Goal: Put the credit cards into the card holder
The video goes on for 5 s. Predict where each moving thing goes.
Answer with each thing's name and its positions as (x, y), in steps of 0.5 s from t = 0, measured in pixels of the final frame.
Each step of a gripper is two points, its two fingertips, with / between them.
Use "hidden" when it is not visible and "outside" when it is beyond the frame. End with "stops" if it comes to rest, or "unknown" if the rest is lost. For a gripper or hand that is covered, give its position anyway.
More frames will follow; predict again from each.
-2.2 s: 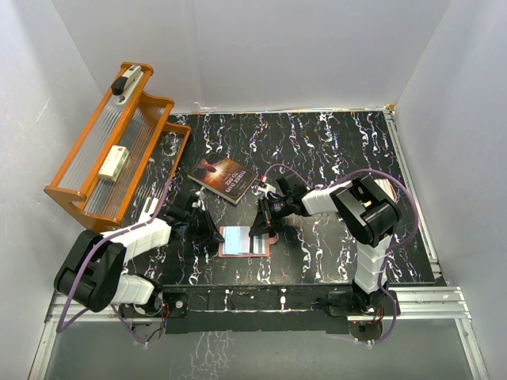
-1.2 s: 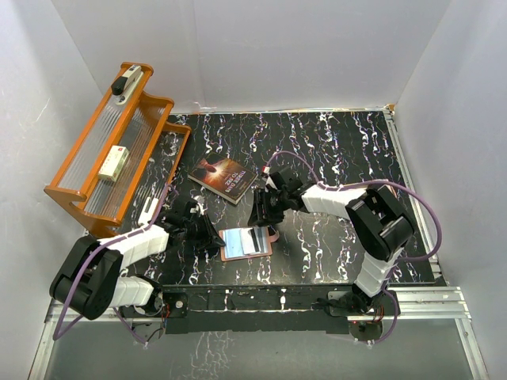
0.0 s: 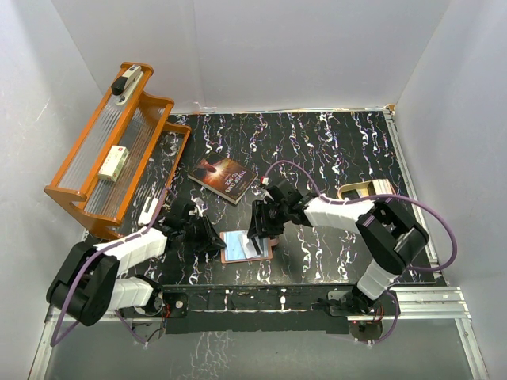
white card with black stripe: (253, 245) (253, 245) (253, 245) (252, 245) (251, 245) (253, 245) (253, 245) (253, 245) (252, 245) (247, 246) (242, 245)
robot's left gripper: (223, 246)/(225, 245) (235, 237)/(236, 236) (241, 244)/(242, 243) (239, 243)/(240, 243) (239, 244)/(240, 243) (237, 244)/(239, 242) (241, 243)/(242, 243) (242, 244)/(242, 244) (241, 244)/(242, 244) (236, 244)/(237, 243) (236, 245)/(236, 245)
robot's right gripper: (248, 236)/(259, 236) (251, 238)/(261, 239) (250, 239)/(261, 240) (251, 241)/(258, 242) (250, 243)/(256, 244) (251, 240)/(257, 241) (253, 237)/(261, 239) (252, 239)/(261, 240) (250, 238)/(257, 241) (248, 240)/(252, 242) (244, 238)/(248, 240)

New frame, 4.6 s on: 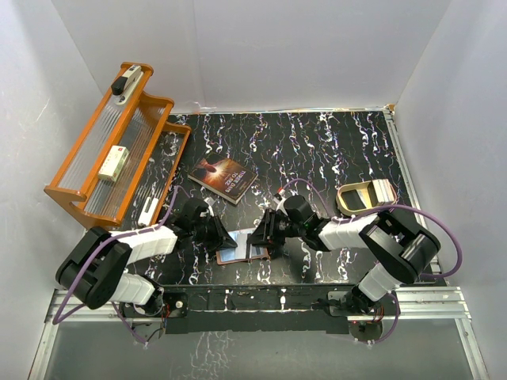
robot's left gripper: (235, 245)/(236, 245) (236, 245)/(236, 245) (236, 245)/(237, 245) (236, 245)/(237, 245) (226, 242)/(230, 240) (216, 246)/(218, 245) stops

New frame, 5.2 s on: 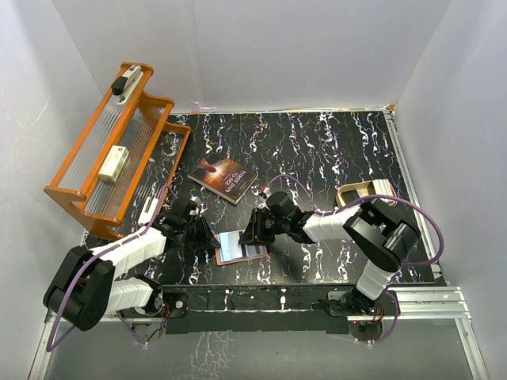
robot's left gripper: (218, 245)/(219, 245) (220, 245)/(222, 245) (222, 245)/(223, 244) (222, 245)/(223, 245) (222, 238)/(225, 236) (222, 246)/(223, 245) (222, 245)/(224, 244) (215, 231)/(226, 227) (207, 218)/(228, 215) (204, 221)/(228, 223) (203, 220)/(226, 222)
robot's right gripper: (240, 241)/(245, 242) (245, 239)/(252, 240) (237, 241)/(244, 243) (233, 241)/(241, 242) (238, 239)/(249, 241) (235, 243)/(245, 244) (234, 244)/(243, 244) (244, 228)/(255, 226) (301, 185)/(315, 185) (349, 168)/(366, 170) (363, 179)/(381, 179)

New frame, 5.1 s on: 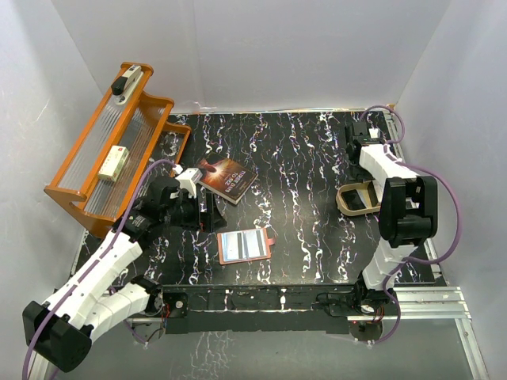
black card: (372, 192) (372, 192) (374, 194) (375, 193) (375, 193) (373, 189) (360, 172) (301, 183) (254, 204) (246, 207) (244, 212)
robot's left gripper: (203, 220)/(226, 222) (202, 219)/(226, 222) (202, 219)/(226, 222) (202, 219)/(226, 222) (202, 219)/(226, 222) (202, 219)/(226, 222) (202, 219)/(226, 222) (213, 220)/(230, 218) (231, 207)/(236, 203) (237, 200)/(238, 199) (239, 206)/(241, 202)
robot's right gripper: (365, 181)/(382, 181) (370, 191)/(386, 190) (375, 190)/(386, 190) (377, 190)/(385, 190) (379, 189)/(383, 189) (379, 183)/(382, 183) (367, 168)/(369, 168) (299, 174)/(300, 174) (251, 205)/(252, 205) (250, 199)/(250, 200) (248, 206)/(249, 207)

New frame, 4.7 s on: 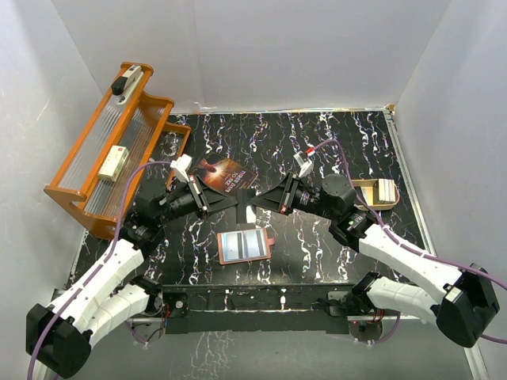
black card: (246, 206) (242, 215) (238, 221) (240, 233) (240, 239) (239, 243) stops
robot's left gripper: (238, 201)/(238, 200) (240, 204)/(240, 204) (235, 213)/(235, 212) (238, 225)/(238, 225) (238, 231)/(239, 231) (237, 237)/(237, 236) stops
robot's right gripper: (250, 201)/(250, 201) (248, 207)/(249, 207) (261, 211)/(266, 212) (266, 225)/(277, 225) (267, 236)/(277, 235) (270, 239)/(272, 238) stops

